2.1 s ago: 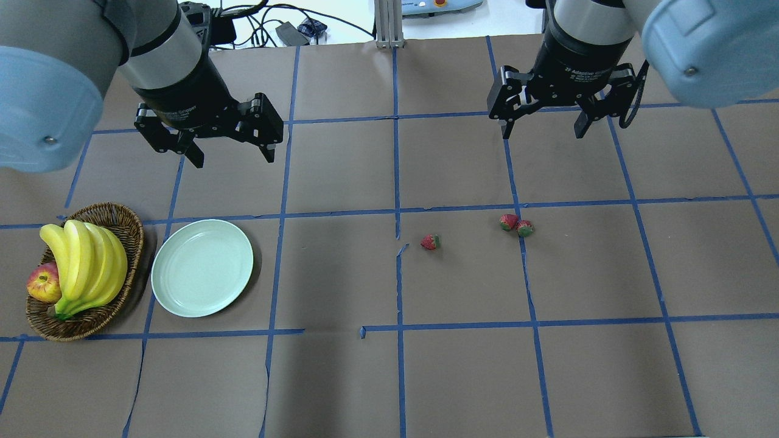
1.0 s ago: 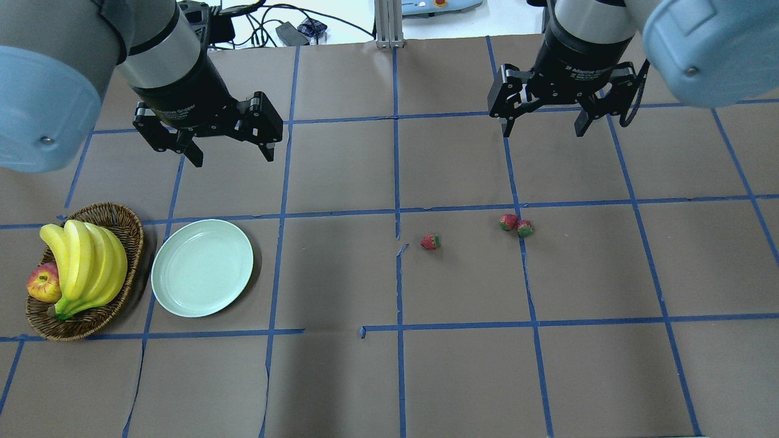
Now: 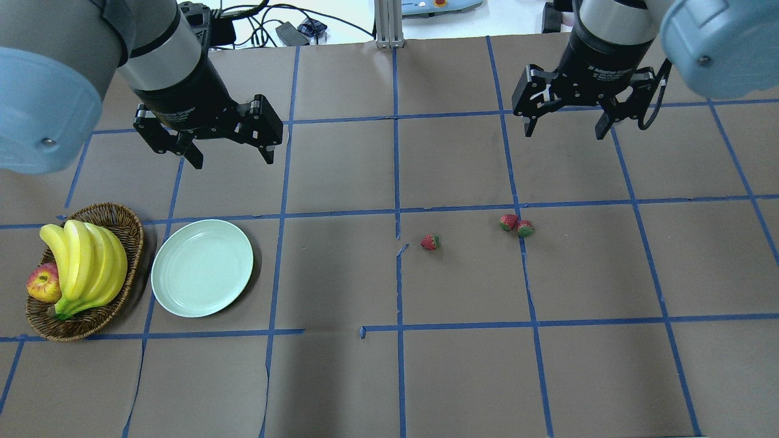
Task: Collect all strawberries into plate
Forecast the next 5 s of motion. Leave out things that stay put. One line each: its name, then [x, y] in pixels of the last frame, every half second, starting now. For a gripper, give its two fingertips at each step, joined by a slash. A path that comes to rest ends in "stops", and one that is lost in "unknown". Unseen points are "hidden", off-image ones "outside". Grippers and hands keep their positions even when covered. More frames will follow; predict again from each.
red strawberry: [525, 227] [525, 227] [524, 227] [524, 227] [519, 226] [486, 214] [452, 201] hidden hidden [348, 277] [346, 276]
robot's right gripper: [531, 132]/[595, 135] [537, 175]/[589, 183] [528, 199]/[565, 228] [524, 206]/[546, 243] [522, 216]/[539, 252] [525, 221]/[532, 235] [483, 181]/[495, 193] [366, 242]/[382, 249] [342, 269]/[358, 274] [354, 241]/[398, 252] [456, 199]/[499, 216]

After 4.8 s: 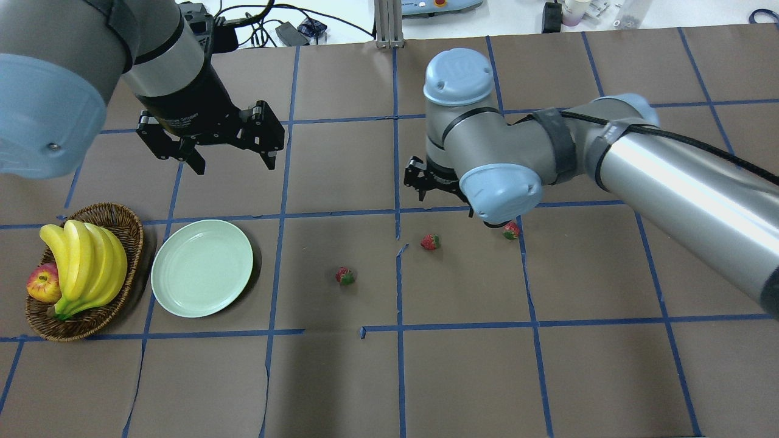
red strawberry: [511, 230] [511, 230] [509, 227] [507, 224] [474, 230] [399, 247] [373, 254] stops
red strawberry: [430, 242] [430, 242] [430, 242] [430, 242] [430, 242] hidden hidden hidden hidden [432, 242] [421, 226]
robot's right gripper: [425, 198]/[470, 213] [480, 220]/[522, 239] [495, 222]/[535, 241] [501, 226]/[525, 239] [472, 214]/[485, 221] [381, 246]/[396, 250] [366, 253]/[392, 261] [399, 234]/[442, 245] [421, 240]/[463, 252] [419, 243]/[449, 252] [415, 226]/[430, 232]

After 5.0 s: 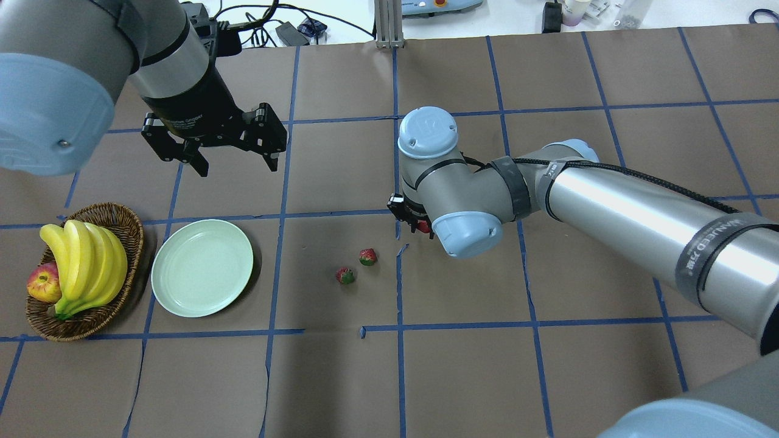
red strawberry: [425, 226] [363, 222] [342, 231] [329, 239] [329, 240] [330, 241] [330, 241] [330, 241] [323, 239] [290, 228] [230, 247]
robot's left gripper: [209, 172]/[273, 166] [208, 173]/[272, 167] [208, 173]/[272, 168] [208, 172]/[271, 166] [208, 173]/[272, 167] [223, 188]/[282, 182] [277, 227]/[323, 218] [305, 244]/[344, 233] [320, 246]/[343, 240] [300, 232]/[319, 229] [222, 249]/[240, 248]
robot's right gripper: [417, 228]/[432, 234] [356, 218]/[371, 226] [327, 242]/[346, 250] [376, 211]/[422, 222] [493, 164]/[552, 172] [528, 132]/[596, 137] stops

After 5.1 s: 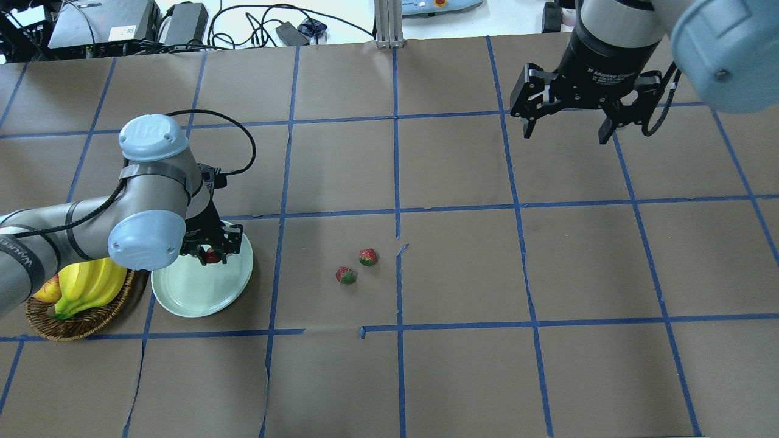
red strawberry: [346, 276] [346, 276] [346, 276] [346, 276] [341, 271] [285, 260] [228, 273] [214, 299] [208, 294] [203, 290] [200, 287]
red strawberry: [368, 257] [368, 257] [368, 257] [368, 257] [368, 257] [368, 257] [368, 257] [368, 257] [369, 256] [369, 256] [350, 253]
red strawberry: [213, 255] [195, 269] stops
robot's left gripper: [210, 259]/[228, 258] [204, 262]/[243, 257] [289, 251]/[333, 241] [323, 277]/[362, 269] [335, 276]/[354, 272] [285, 258]/[301, 256] [203, 265]/[220, 263] [218, 259]/[262, 254] [309, 241]/[353, 230] [347, 254]/[385, 244] [361, 256]/[376, 252]

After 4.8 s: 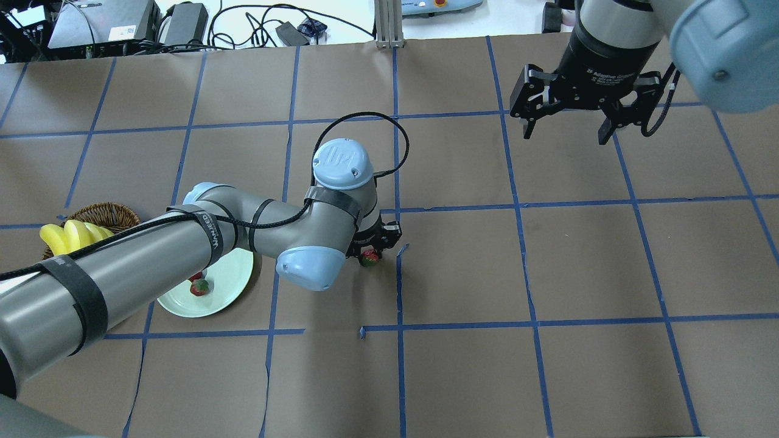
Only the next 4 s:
red strawberry: [200, 287] [200, 287] [199, 288] [195, 290] [186, 290] [177, 291] stops
red strawberry: [370, 255] [308, 248] [251, 256] [214, 286] [214, 292] stops
robot's left gripper: [358, 258]/[382, 252] [332, 245]/[347, 242] [232, 253]/[248, 252] [200, 257]/[235, 254] [198, 196]/[254, 197] [209, 147]/[270, 146] [211, 122]/[273, 120] [210, 119]/[273, 116] [210, 128]/[274, 127]
robot's right gripper: [529, 133]/[598, 139] [529, 133]/[598, 138] [529, 133]/[598, 138] [529, 133]/[597, 138] [529, 133]/[597, 138] [529, 131]/[598, 136] [529, 114]/[599, 119] [529, 101]/[599, 105] [527, 105]/[596, 106]

